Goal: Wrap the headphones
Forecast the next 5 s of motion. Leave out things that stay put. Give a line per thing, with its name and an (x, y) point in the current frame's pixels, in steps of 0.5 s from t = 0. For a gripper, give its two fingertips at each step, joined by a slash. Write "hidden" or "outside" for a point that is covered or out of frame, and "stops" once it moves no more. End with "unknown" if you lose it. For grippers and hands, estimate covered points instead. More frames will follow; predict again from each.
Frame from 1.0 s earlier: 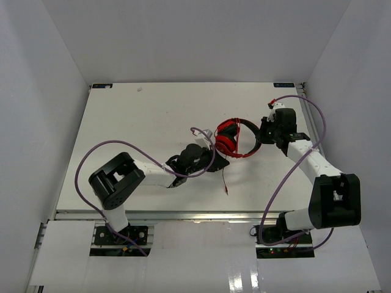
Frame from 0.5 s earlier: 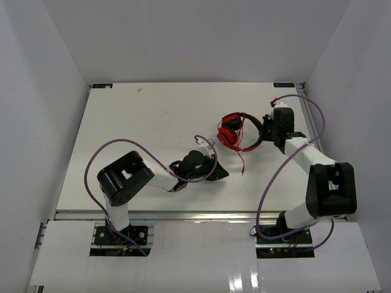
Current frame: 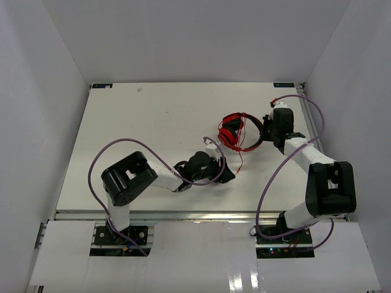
red and black wired headphones: (240, 132) (240, 132) (239, 131) (239, 131) (240, 132) (241, 135) (240, 138) (234, 147) (228, 158) (225, 159) (224, 158)
robot's left gripper: (228, 174)/(235, 176) (232, 166)/(240, 171) (233, 165)/(241, 169) (238, 165)/(243, 168) (240, 167)/(240, 167) (226, 176)/(226, 176) (225, 176)/(225, 177) (235, 169)/(236, 169) (231, 158)/(231, 158) (226, 155)/(226, 155) (227, 154)/(227, 154)
robot's right gripper: (261, 132)/(262, 133) (260, 132)/(262, 133) (260, 132)/(262, 132) (260, 132)/(262, 132) (261, 132)/(263, 133) (262, 135)/(263, 135) (261, 137)/(263, 137) (253, 143)/(255, 143) (243, 149)/(245, 149) (240, 148)/(242, 148) (240, 149)/(241, 148)

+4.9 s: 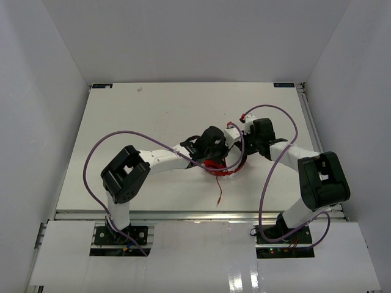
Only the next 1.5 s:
red and black wired headphones: (225, 159) (222, 156) (217, 141) (217, 141)
robot's left gripper: (227, 154)/(227, 154) (220, 144)/(225, 148) (183, 166)/(194, 173) (177, 166)/(192, 175)
robot's right gripper: (240, 148)/(241, 148) (238, 148)/(239, 147) (229, 135)/(239, 133) (243, 132)/(261, 122)

